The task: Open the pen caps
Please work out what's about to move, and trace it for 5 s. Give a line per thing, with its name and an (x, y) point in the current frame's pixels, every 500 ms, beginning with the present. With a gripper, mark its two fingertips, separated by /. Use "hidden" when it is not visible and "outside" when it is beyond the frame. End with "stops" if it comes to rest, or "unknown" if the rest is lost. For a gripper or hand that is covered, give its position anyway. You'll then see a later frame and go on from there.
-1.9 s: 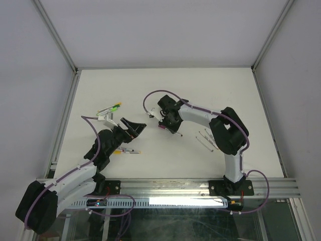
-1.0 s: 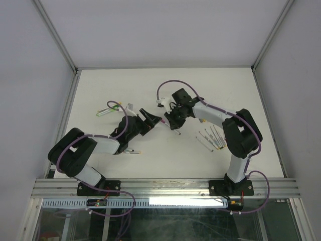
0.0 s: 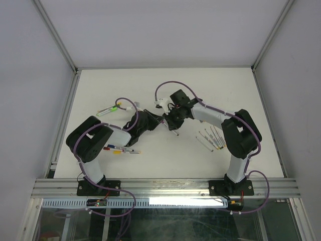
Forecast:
white pen with magenta tip: (170, 128) (165, 129) (163, 129) (167, 130) (169, 128) (169, 125) (173, 130) (191, 143) (195, 146) stops
magenta pen cap: (161, 122) (157, 122) (155, 121) (159, 122) (161, 120) (160, 118) (135, 96) (132, 113) (135, 119) (137, 120) (137, 121)
robot's left gripper: (163, 119)/(163, 118) (161, 116)/(161, 116) (157, 115)/(158, 115) (161, 117)/(161, 117) (167, 115)/(168, 115) (165, 113)/(166, 113) (130, 84)/(130, 84) (132, 107)/(132, 107) (136, 113)/(137, 113) (138, 115)/(138, 114) (139, 115)/(139, 115)
robot's right gripper: (170, 129)/(170, 128) (175, 122)/(177, 116) (174, 133)/(175, 124) (172, 134)/(173, 127) (167, 136)/(168, 131) (168, 132)/(168, 131) (170, 135)/(170, 134) (192, 148)/(192, 147) (196, 150)/(197, 150) (198, 149)/(199, 148) (199, 148)/(201, 146)

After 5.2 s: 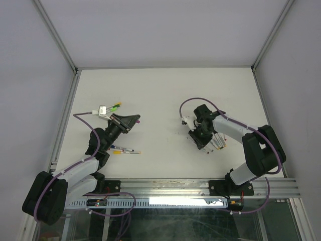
magenta pen cap: (137, 121) (145, 125) (157, 128) (169, 130) (178, 131) (185, 127) (188, 124) stops
robot's left gripper: (139, 115)/(139, 115) (146, 120)/(147, 119) (160, 124)/(160, 123) (171, 127)/(172, 127) (179, 128)/(180, 127) (186, 125)/(187, 124) (188, 123)/(189, 122) (185, 121)/(189, 120) (176, 115)/(183, 115) (145, 125)/(160, 126) (127, 122)/(140, 118)
robot's right gripper: (199, 148)/(201, 146) (199, 148)/(201, 146) (199, 148)/(202, 145) (198, 146)/(202, 141) (199, 140)/(204, 135) (205, 132)/(212, 128) (205, 132)/(212, 127) (205, 132)/(212, 127) (203, 132)/(210, 127) (195, 137)/(199, 130) (184, 142)/(185, 134)

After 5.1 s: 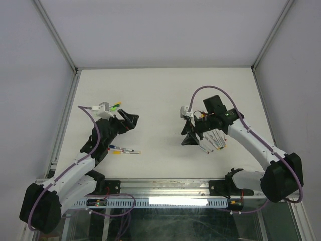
white pen with blue tip: (123, 148) (123, 148) (123, 148) (123, 148) (123, 148) (123, 148) (131, 144) (156, 137) (165, 136) (168, 135) (168, 135)
blue pen cap: (111, 146) (111, 146) (111, 146) (111, 146) (111, 146) (111, 146) (120, 142) (145, 134) (155, 132) (157, 131) (157, 130)
robot's left gripper: (125, 120)/(138, 116) (113, 102)/(127, 99) (97, 103)/(114, 100) (81, 109)/(99, 105) (77, 114)/(95, 109) (77, 114)/(95, 109) (77, 114)/(95, 109) (80, 113)/(98, 109) (106, 114)/(121, 112) (123, 120)/(133, 116) (130, 126)/(137, 120)
robot's right gripper: (181, 144)/(181, 135) (161, 149)/(160, 141) (142, 150)/(142, 142) (130, 148)/(131, 142) (123, 151)/(125, 147) (125, 149)/(126, 147) (128, 145)/(128, 144) (161, 139)/(161, 138) (171, 138)/(172, 137) stops

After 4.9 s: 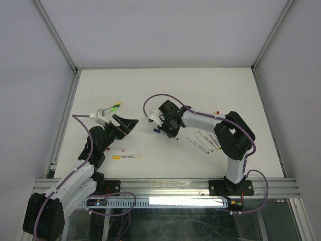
white pen with blue tip: (168, 135) (170, 135) (168, 134) (167, 134) (167, 136) (167, 138) (171, 134) (169, 131) (167, 131) (173, 137) (186, 145)
blue pen cap: (157, 131) (159, 130) (158, 129) (157, 129) (156, 130) (157, 131) (162, 126) (160, 122) (148, 113) (129, 102) (130, 118)
robot's left gripper: (129, 126)/(137, 120) (138, 130)/(144, 122) (143, 132)/(150, 124) (151, 132)/(156, 123) (156, 129)/(158, 124) (158, 128)/(158, 127) (163, 120)/(164, 120) (163, 117)/(164, 117) (134, 95)/(135, 94) (126, 97)/(127, 96) (129, 111)/(129, 111)
robot's right gripper: (170, 136)/(170, 136) (172, 136)/(172, 136) (171, 135)/(171, 135) (169, 135)/(169, 135) (168, 136)/(168, 136) (168, 139)/(168, 138) (167, 134)/(169, 127) (166, 137)/(166, 136) (165, 139)/(165, 138) (171, 143)/(171, 143) (187, 151)/(187, 151)

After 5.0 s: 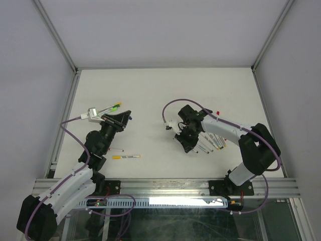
blue pen cap: (130, 117) (131, 119) (132, 121) (134, 123) (140, 126) (147, 130) (162, 131) (178, 130) (181, 129) stops
robot's left gripper: (128, 111)/(129, 111) (131, 113)/(131, 113) (131, 114)/(132, 114) (131, 115)/(132, 114) (133, 116)/(133, 115) (140, 119)/(140, 118) (163, 126)/(164, 126) (180, 127)/(181, 126) (181, 126)/(183, 126) (178, 125)/(183, 125) (171, 118)/(180, 118)
robot's right gripper: (186, 151)/(187, 151) (191, 152)/(192, 151) (192, 152)/(193, 150) (191, 152)/(193, 150) (188, 148)/(192, 143) (185, 130)/(189, 124) (188, 122)/(192, 116) (193, 120)/(198, 115) stops

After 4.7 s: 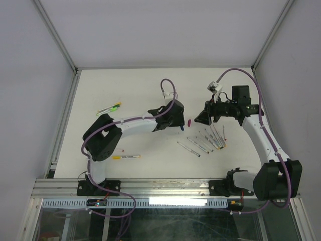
white pen with yellow cap: (126, 157) (126, 157) (126, 157) (126, 157) (126, 157) (126, 157) (126, 157) (133, 157) (154, 152) (165, 148) (164, 147)
robot's left gripper: (176, 122)/(183, 121) (158, 121)/(170, 121) (136, 124)/(151, 122) (122, 118)/(135, 112) (96, 100)/(112, 94) (79, 105)/(97, 97) (78, 106)/(95, 97) (78, 107)/(95, 98) (78, 107)/(95, 98) (78, 107)/(96, 99) (80, 107)/(98, 99)
robot's right gripper: (195, 120)/(199, 115) (195, 120)/(199, 115) (194, 122)/(198, 117) (182, 135)/(184, 126) (162, 155)/(160, 144) (138, 156)/(138, 148) (133, 158)/(133, 152) (135, 156)/(135, 156) (164, 152)/(164, 152) (170, 150)/(170, 147) (167, 148)/(167, 147)

